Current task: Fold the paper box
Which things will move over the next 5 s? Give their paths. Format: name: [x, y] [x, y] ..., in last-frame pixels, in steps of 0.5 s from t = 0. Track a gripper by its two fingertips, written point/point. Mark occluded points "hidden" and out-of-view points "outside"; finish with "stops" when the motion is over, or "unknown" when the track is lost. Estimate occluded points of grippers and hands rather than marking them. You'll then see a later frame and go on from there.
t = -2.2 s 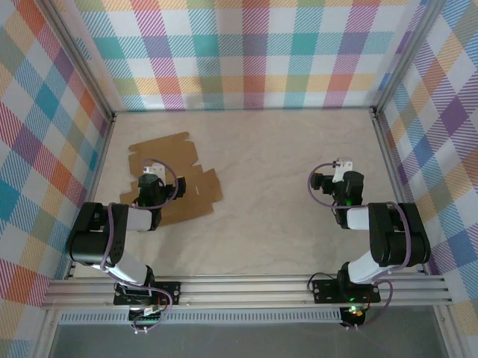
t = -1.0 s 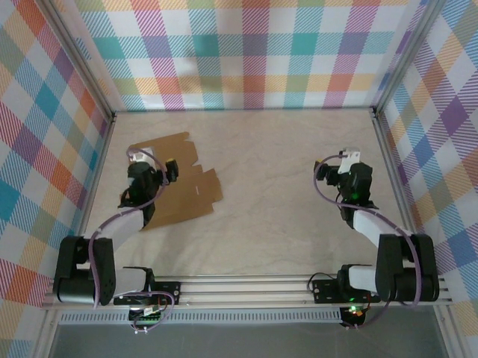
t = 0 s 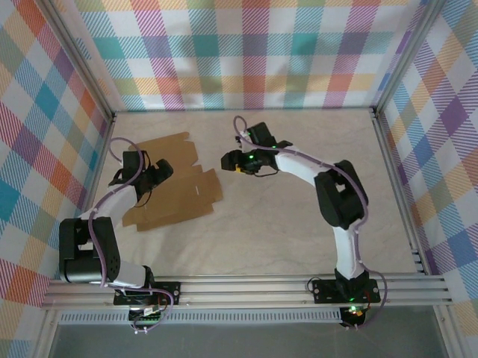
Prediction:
brown cardboard box blank: [170, 183] [170, 183] [174, 185] [202, 185] [240, 182] [240, 182] [241, 177] [231, 186] [231, 186] [231, 187] [233, 190]
robot's left gripper: [145, 184]/[165, 169] [147, 186]/[167, 171] [148, 185]/[168, 170] [156, 184]/[177, 172] [162, 193]/[182, 181] [174, 198]/[194, 187] [179, 197]/[201, 187] [176, 190]/[198, 183] [193, 170]/[215, 166] [207, 163]/[224, 157] [195, 186]/[212, 176]
robot's right gripper: [222, 167]/[234, 169] [211, 177]/[220, 179] [214, 179]/[215, 179] [254, 184]/[254, 184] [283, 181]/[291, 184] [287, 192]/[298, 199] [285, 194]/[285, 194] [278, 179]/[279, 179] [283, 169]/[299, 174] [248, 203]/[264, 209] [255, 176]/[270, 185]

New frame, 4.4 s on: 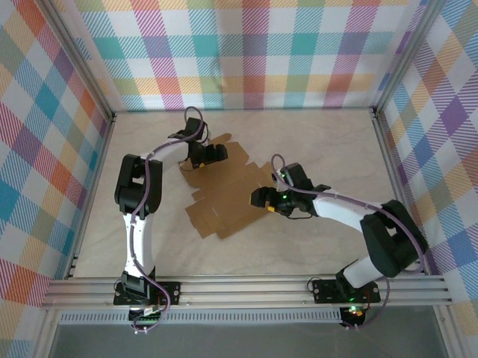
brown cardboard box blank: [231, 186] [233, 189] [234, 192] [234, 193] [233, 195] [234, 193] [249, 188] [261, 186] [253, 192] [250, 193] [249, 192]
robot's left gripper: [207, 163]/[225, 158] [195, 181]/[213, 171] [201, 199]/[219, 189] [210, 179]/[227, 173] [212, 194]/[225, 189] [211, 194]/[224, 188] [204, 188]/[221, 182] [203, 190]/[220, 182] [202, 189]/[221, 182] [219, 161]/[239, 157] [243, 129]/[261, 126]
robot's right gripper: [252, 201]/[269, 207] [252, 184]/[268, 193] [255, 160]/[270, 167] [276, 186]/[291, 194] [274, 192]/[284, 200] [275, 194]/[275, 194] [289, 184]/[289, 184] [301, 184]/[301, 184] [294, 186]/[294, 186] [285, 180]/[286, 180] [287, 176]/[287, 176]

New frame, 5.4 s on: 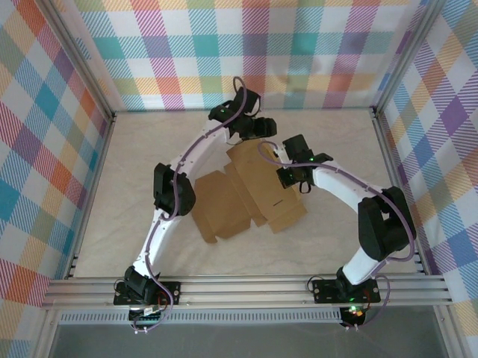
robot's left gripper: [257, 134]/[272, 131] [254, 142]/[270, 140] [254, 138]/[269, 138] [256, 145]/[268, 145] [255, 154]/[267, 151] [259, 160]/[267, 156] [264, 159]/[266, 158] [263, 160]/[266, 158] [248, 160]/[266, 152] [200, 160]/[223, 153] [213, 169]/[228, 171]

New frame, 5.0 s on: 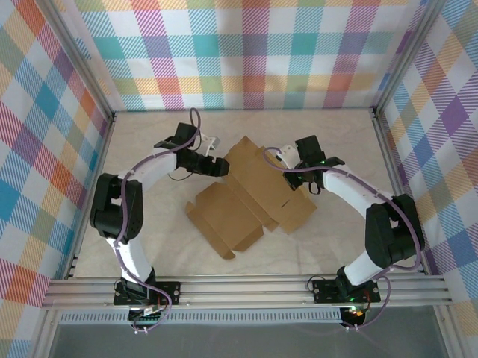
robot's left gripper: [213, 169]/[227, 171] [220, 171]/[232, 172] [222, 176]/[233, 177] [218, 173]/[232, 174] [217, 171]/[232, 169] [224, 171]/[235, 169] [230, 175]/[239, 175] [231, 183]/[242, 184] [233, 188]/[246, 191] [237, 190]/[248, 193] [241, 193]/[249, 195]

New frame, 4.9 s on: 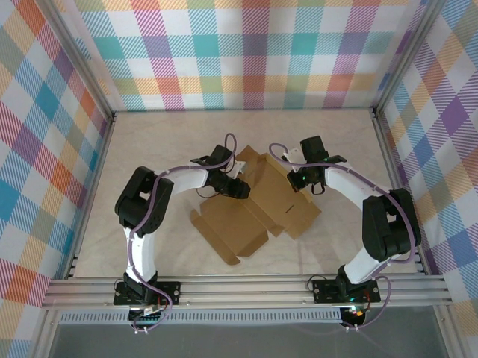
brown cardboard box blank: [256, 203] [256, 194] [257, 188] [258, 185] [258, 184] [258, 183] [257, 186] [257, 189] [255, 192] [252, 197] [251, 196]
robot's left gripper: [240, 194]/[248, 196] [238, 189]/[251, 191] [216, 167]/[236, 168] [208, 170]/[229, 169] [212, 167]/[232, 162] [237, 147]/[251, 134] [259, 149]/[268, 138] [261, 148]/[265, 142] [259, 145]/[259, 145] [255, 149]/[255, 149] [255, 149]/[255, 149]
robot's right gripper: [292, 179]/[292, 179] [292, 178]/[292, 178] [296, 170]/[296, 170] [299, 169]/[299, 169] [296, 162]/[296, 161] [291, 159]/[291, 159] [286, 159]/[286, 158] [285, 160]/[286, 160] [285, 164]/[285, 163] [276, 171]/[287, 158] [283, 176]/[289, 167]

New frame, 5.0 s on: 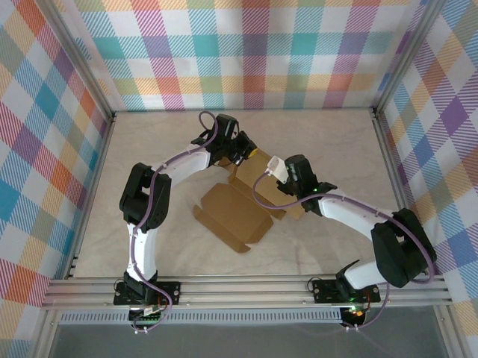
robot's left gripper: [255, 149]/[255, 149] [256, 150]/[256, 150] [255, 150]/[255, 150] [255, 150]/[255, 150] [248, 152]/[256, 143] [183, 142]/[200, 125] [184, 160]/[202, 146] [189, 157]/[207, 145] [197, 157]/[212, 147] [213, 162]/[224, 158] [213, 164]/[221, 164]
robot's right gripper: [282, 176]/[289, 167] [279, 173]/[286, 163] [280, 165]/[280, 165] [281, 167]/[281, 166] [284, 162]/[284, 162] [278, 159]/[278, 159] [271, 161]/[271, 161] [264, 164]/[264, 164] stops

